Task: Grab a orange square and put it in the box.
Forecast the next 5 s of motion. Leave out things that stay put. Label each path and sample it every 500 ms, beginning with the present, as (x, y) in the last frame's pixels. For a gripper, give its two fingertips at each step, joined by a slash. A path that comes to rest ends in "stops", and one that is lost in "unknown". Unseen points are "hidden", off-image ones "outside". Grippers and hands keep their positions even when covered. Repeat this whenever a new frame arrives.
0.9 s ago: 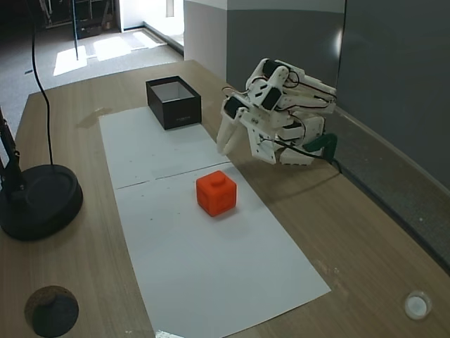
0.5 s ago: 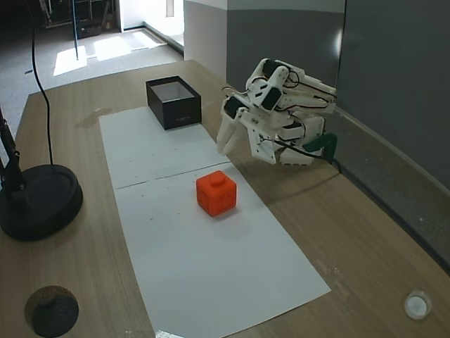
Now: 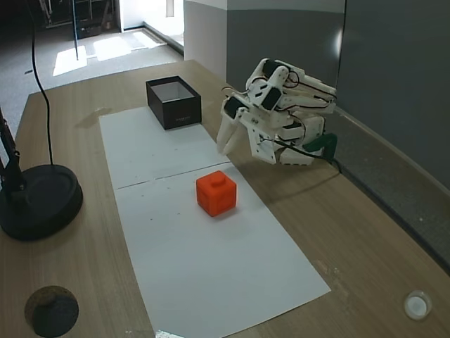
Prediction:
orange cube: (216, 193) (216, 193) (216, 193) (216, 193) (216, 193) (217, 192) (218, 192) (220, 191) (176, 142) (161, 73) (172, 68)
white robot gripper: (219, 152)/(225, 154) (219, 152)/(225, 154) (219, 152)/(225, 154) (193, 131)/(209, 146) (193, 117)/(226, 138) (198, 137)/(230, 149) (202, 163)/(230, 165) (206, 190)/(229, 182) (162, 140)/(185, 138) (148, 69)/(169, 73) (161, 67)/(179, 70)

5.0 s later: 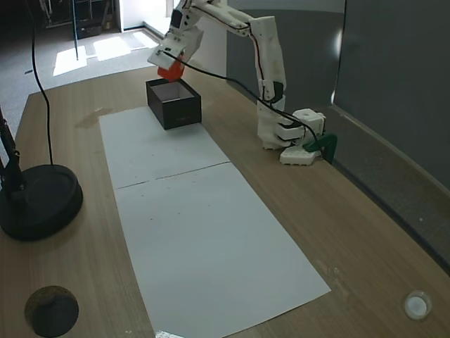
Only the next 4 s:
orange cube: (172, 68) (175, 92) (178, 104) stops
white robot gripper: (161, 67)/(179, 70) (164, 89)/(184, 92) (154, 44)/(174, 50) (181, 14)/(188, 19) (224, 28)/(226, 33) (229, 37)/(230, 43) (222, 67)/(223, 71) (214, 112)/(217, 115) (208, 148)/(212, 151)

